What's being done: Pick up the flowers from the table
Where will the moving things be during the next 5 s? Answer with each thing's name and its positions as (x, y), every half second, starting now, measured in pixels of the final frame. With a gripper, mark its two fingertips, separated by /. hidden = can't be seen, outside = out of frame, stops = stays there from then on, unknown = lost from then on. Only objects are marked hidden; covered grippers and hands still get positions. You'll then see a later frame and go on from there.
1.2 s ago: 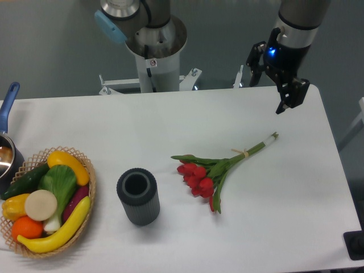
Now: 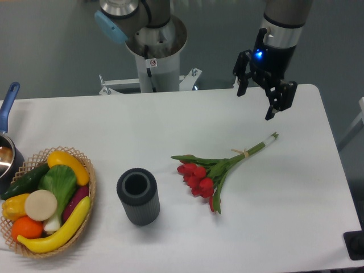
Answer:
gripper: (268, 118)/(241, 96) (267, 119)/(237, 101) (262, 124)/(234, 106) (257, 140)/(232, 120) (242, 156)/(221, 135) (239, 167)/(217, 147) (232, 175)/(212, 154) (231, 175)/(210, 155) (228, 177)/(208, 157) (224, 174)/(213, 164) (222, 172)/(216, 167)

